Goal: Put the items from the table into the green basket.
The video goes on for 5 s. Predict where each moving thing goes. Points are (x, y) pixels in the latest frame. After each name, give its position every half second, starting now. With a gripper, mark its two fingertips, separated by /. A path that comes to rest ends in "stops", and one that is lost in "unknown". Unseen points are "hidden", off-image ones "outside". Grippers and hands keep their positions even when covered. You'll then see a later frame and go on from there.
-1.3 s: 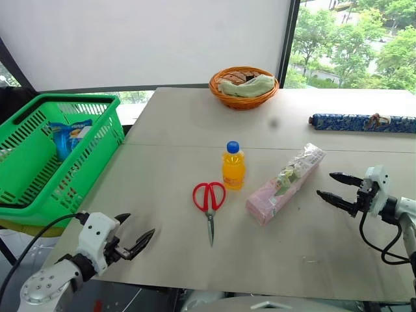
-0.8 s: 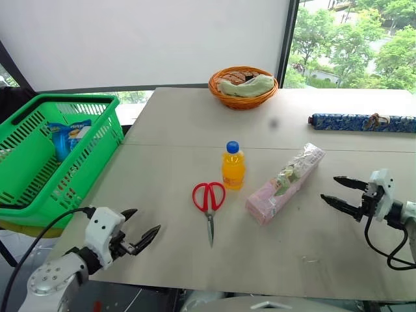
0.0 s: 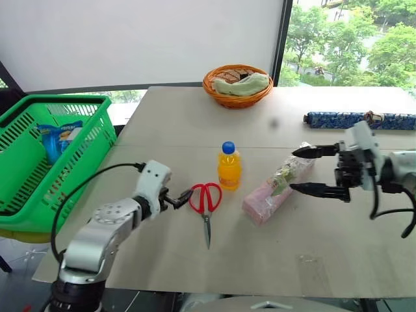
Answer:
red-handled scissors: (205, 208) (201, 207) (189, 159) (177, 122) (166, 118) (170, 119) (176, 118) (176, 118) (174, 119) hidden hidden
orange juice bottle: (229, 167) (227, 167) (228, 166) (216, 168) (197, 170) (199, 168) (203, 168) (208, 169) (205, 159) (165, 120) hidden
long pink plastic-wrapped package: (280, 184) (278, 183) (279, 183) (268, 181) (249, 177) (250, 176) (254, 177) (254, 177) (252, 177) (252, 178) (263, 179)
left gripper: (170, 184)/(193, 190) (185, 193)/(194, 207) (174, 148)/(183, 164) (172, 95)/(180, 102) (161, 94)/(171, 98) (166, 145)/(176, 157) (187, 163)/(198, 180) (199, 161)/(215, 180) (199, 150)/(217, 166) (156, 120)/(176, 125) outside
right gripper: (291, 153)/(289, 186) (268, 161)/(264, 195) (273, 134)/(262, 163) (284, 100)/(264, 123) (292, 106)/(272, 128) (284, 134)/(269, 159) (279, 138)/(266, 165) (278, 137)/(265, 164) (273, 138)/(261, 165) (260, 134)/(248, 164) (244, 121)/(235, 152)

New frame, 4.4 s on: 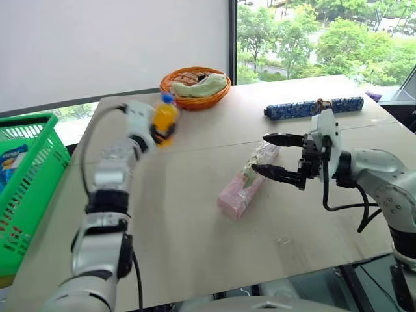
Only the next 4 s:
red-handled scissors: hidden hidden (195, 116) (186, 118) (168, 122) (165, 123) (176, 121) (188, 118) (194, 117)
long pink plastic-wrapped package: (250, 177) (260, 179) (269, 180) (262, 179) (246, 177) (225, 176) (138, 171) (52, 166) (5, 162)
left gripper: (156, 120)/(176, 125) outside outside (127, 111)/(138, 127) (235, 152)/(250, 168) (237, 164)/(248, 175) outside outside outside
right gripper: (263, 137)/(251, 166) (247, 123)/(238, 154) (239, 113)/(230, 145) (270, 128)/(259, 155) (302, 149)/(287, 171) (297, 152)/(282, 175) (265, 138)/(251, 163) (234, 124)/(221, 152) (214, 115)/(203, 146)

